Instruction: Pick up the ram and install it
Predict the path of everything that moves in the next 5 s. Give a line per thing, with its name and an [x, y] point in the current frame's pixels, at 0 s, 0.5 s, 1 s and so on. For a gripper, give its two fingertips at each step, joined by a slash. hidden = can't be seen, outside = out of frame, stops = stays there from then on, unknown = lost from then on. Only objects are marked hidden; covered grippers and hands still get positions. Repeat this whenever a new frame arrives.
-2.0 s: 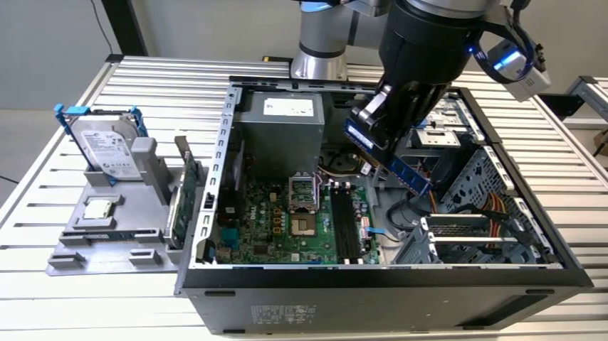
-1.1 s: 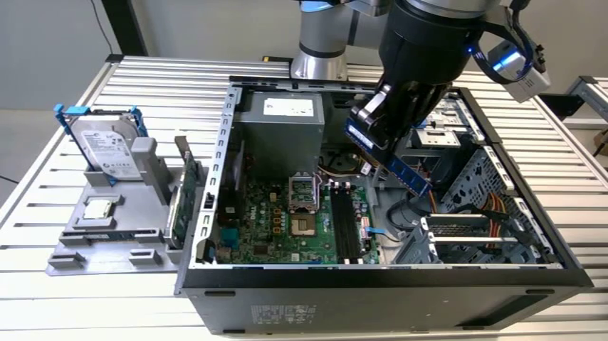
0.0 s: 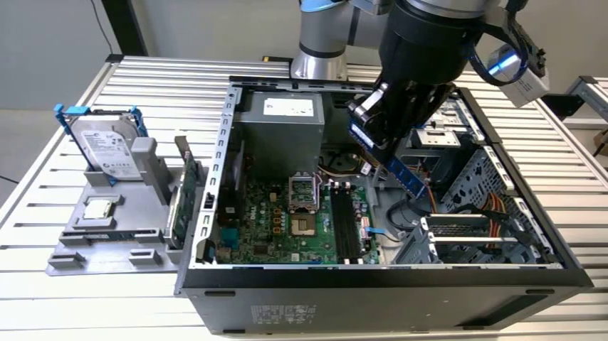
blue RAM stick: [386, 157] [386, 157] [386, 158] [386, 158] [386, 158] [386, 159] [385, 159] [385, 160] [384, 163] [382, 168] [380, 172]
gripper: [382, 156]/[382, 156] [382, 156]/[382, 156] [382, 156]/[382, 156] [382, 156]/[382, 156] [382, 157]/[382, 157] [382, 157]/[382, 157] [383, 157]/[383, 157] [383, 157]/[383, 157] [381, 161]/[381, 161] [379, 165]/[379, 165] [378, 168]/[378, 168]

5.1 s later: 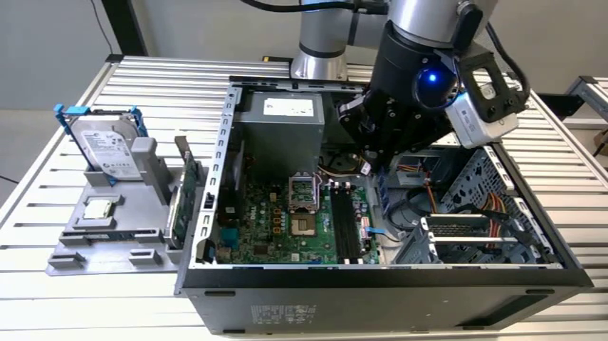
blue RAM stick: [380, 173] [378, 176] [376, 180] [375, 183] [373, 186] [372, 187] [372, 189] [371, 191] [370, 193] [369, 195] [368, 198]
gripper: [378, 168]/[378, 168] [376, 172]/[376, 172] [374, 176]/[374, 176] [373, 179]/[373, 179] [372, 182]/[372, 182] [370, 185]/[370, 185] [369, 187]/[369, 187] [369, 187]/[369, 187] [367, 189]/[367, 189] stops

